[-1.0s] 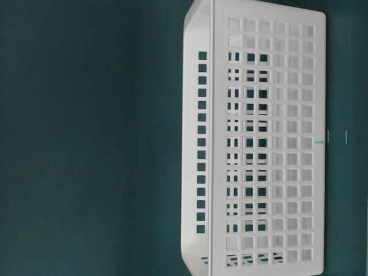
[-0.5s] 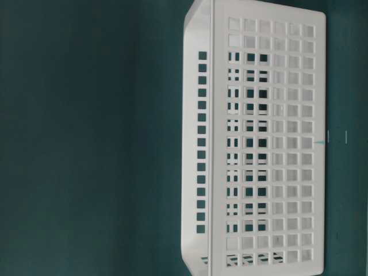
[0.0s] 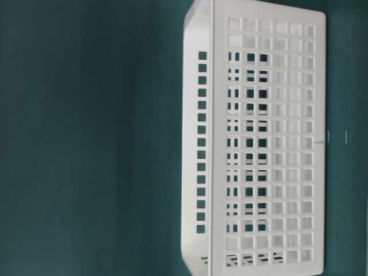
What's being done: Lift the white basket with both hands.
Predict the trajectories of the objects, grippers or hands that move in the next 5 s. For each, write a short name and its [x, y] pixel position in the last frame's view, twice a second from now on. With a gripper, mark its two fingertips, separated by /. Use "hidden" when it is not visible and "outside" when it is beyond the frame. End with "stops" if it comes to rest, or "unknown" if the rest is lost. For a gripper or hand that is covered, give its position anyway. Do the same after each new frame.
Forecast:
white plastic basket: [254, 140] [254, 140] [254, 140] [254, 140] [254, 140] [254, 140] [254, 140] [254, 143] [252, 143] [257, 143] [270, 143]
left gripper: outside outside outside outside [163, 246]/[158, 275] [218, 248]/[213, 275] [244, 243]/[240, 275] [260, 265]/[260, 275] [260, 267]/[260, 274] [264, 275]/[264, 275] [273, 275]/[273, 275]
right gripper: outside [158, 0]/[141, 0] [166, 11]/[152, 0] [174, 21]/[164, 0] [182, 32]/[175, 0] [221, 46]/[223, 0] [249, 54]/[253, 0] [263, 29]/[264, 14] [260, 28]/[261, 21] [263, 18]/[263, 11] [275, 8]/[276, 3]

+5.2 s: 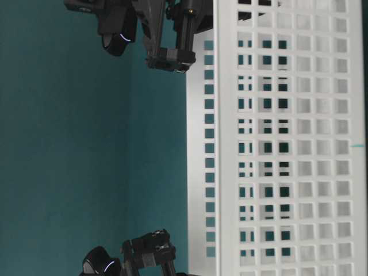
white plastic basket: [275, 143] [289, 144] [299, 143] [307, 143] [310, 143] [312, 143] [311, 142] [309, 142] [313, 144] stops
left gripper: [276, 275]/[276, 275] [283, 275]/[283, 275] [293, 275]/[293, 275] [301, 275]/[301, 275] [305, 275]/[305, 275] [306, 275]/[306, 275] [298, 271]/[298, 275] [264, 267]/[263, 275] [175, 273]/[171, 275] outside outside
right gripper: [281, 4]/[281, 0] [283, 0]/[283, 0] [292, 0]/[293, 0] [301, 0]/[302, 0] [307, 0]/[307, 0] [309, 0]/[310, 0] [313, 7]/[316, 0] [300, 13]/[305, 0] [202, 6]/[209, 0] [69, 24]/[93, 0] [51, 9]/[98, 0]

